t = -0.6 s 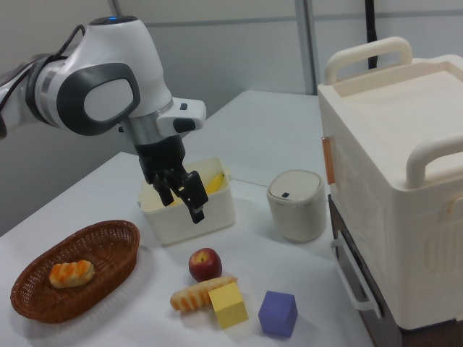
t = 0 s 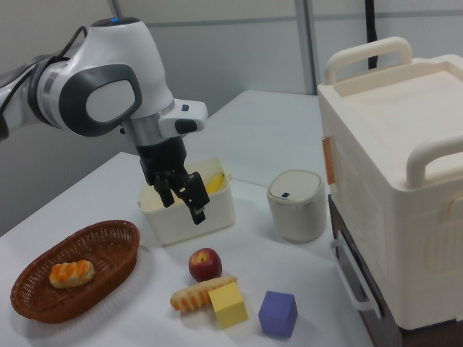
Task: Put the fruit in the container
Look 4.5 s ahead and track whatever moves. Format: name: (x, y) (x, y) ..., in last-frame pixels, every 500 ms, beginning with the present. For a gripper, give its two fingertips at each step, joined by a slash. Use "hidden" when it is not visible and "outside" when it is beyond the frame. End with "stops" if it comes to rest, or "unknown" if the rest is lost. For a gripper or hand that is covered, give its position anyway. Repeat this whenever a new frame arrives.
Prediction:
red apple: (205, 265) (205, 265) (205, 265) (205, 265) (205, 265) (204, 262) (198, 247) (186, 210) (177, 178) (193, 194)
gripper: (200, 220)/(172, 205) (200, 223)/(171, 208) (195, 229)/(167, 216) (204, 239)/(174, 231) (214, 253)/(180, 253) (217, 261)/(185, 260) (215, 246)/(188, 246) (200, 198)/(174, 197) (188, 168)/(163, 168) (190, 173)/(161, 172)

